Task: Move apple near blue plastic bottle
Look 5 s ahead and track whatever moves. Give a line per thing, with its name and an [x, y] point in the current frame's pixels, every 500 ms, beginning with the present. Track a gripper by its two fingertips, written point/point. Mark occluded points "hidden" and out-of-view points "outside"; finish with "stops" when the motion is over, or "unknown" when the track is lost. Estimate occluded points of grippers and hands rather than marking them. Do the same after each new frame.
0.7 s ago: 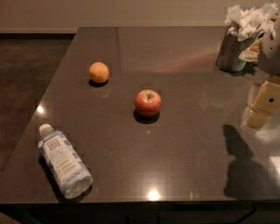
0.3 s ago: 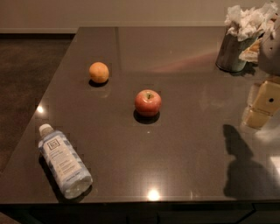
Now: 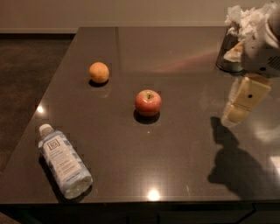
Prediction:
red apple: [148, 103] [148, 103] [148, 103] [148, 103] [148, 103] [147, 100] [139, 105] [127, 114] [116, 122] [107, 131] [103, 133]
robot gripper: [226, 125]/[224, 58] [196, 118]/[200, 58] [174, 115]/[181, 61] [159, 117]/[165, 67] [151, 123]/[156, 73] [148, 115]/[150, 84] [142, 119]/[140, 92] [133, 128]/[127, 98] [124, 137]/[114, 105] [115, 145]/[102, 114] [112, 148]/[99, 116]

